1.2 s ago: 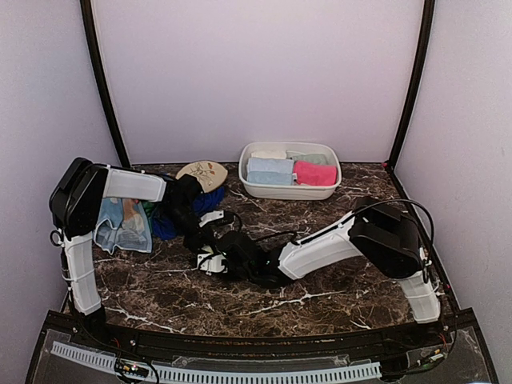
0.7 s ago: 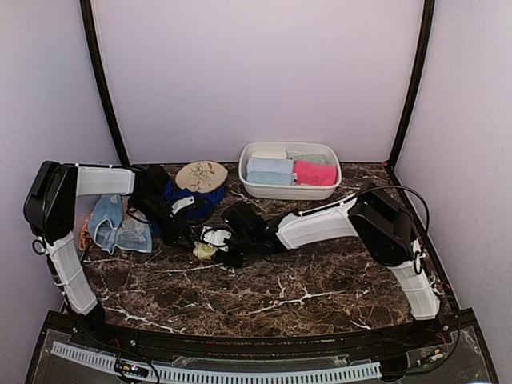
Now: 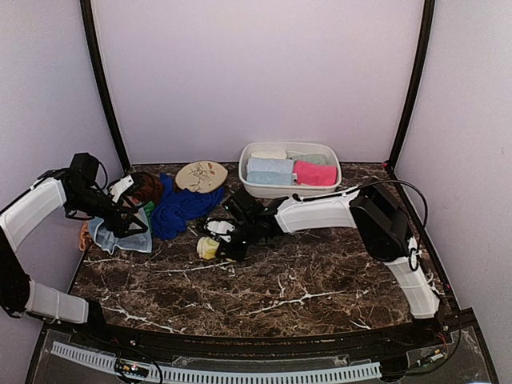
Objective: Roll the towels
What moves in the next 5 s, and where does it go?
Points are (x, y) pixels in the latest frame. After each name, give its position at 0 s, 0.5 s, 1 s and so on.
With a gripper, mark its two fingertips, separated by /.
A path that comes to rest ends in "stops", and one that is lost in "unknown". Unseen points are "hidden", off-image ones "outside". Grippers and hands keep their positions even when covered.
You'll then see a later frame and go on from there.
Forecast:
yellow-green rolled towel: (216, 250) (272, 212) (327, 171) (315, 179) stops
left gripper: (128, 235)/(147, 230) (128, 231)/(147, 224) (130, 228)/(149, 222) (132, 226)/(150, 221) stops
right gripper: (220, 257)/(219, 241) (273, 218)/(270, 204) (323, 176)/(329, 167) (316, 185)/(316, 175) (317, 184)/(317, 175) (315, 185)/(315, 176) (315, 185)/(317, 175) (322, 173)/(317, 160) (331, 168)/(322, 155) (335, 173)/(328, 161) (331, 184)/(324, 170)

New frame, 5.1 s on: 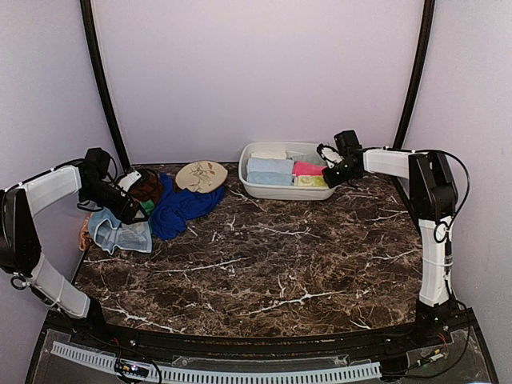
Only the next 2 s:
left gripper: (132, 223)/(149, 218) (127, 215)/(140, 207) (129, 223)/(138, 211) (136, 238)/(143, 219) (138, 236)/(143, 212)
right gripper: (330, 186)/(323, 173) (334, 170)/(328, 155) (357, 194)/(355, 176) (382, 226)/(385, 209) (390, 224)/(394, 208)

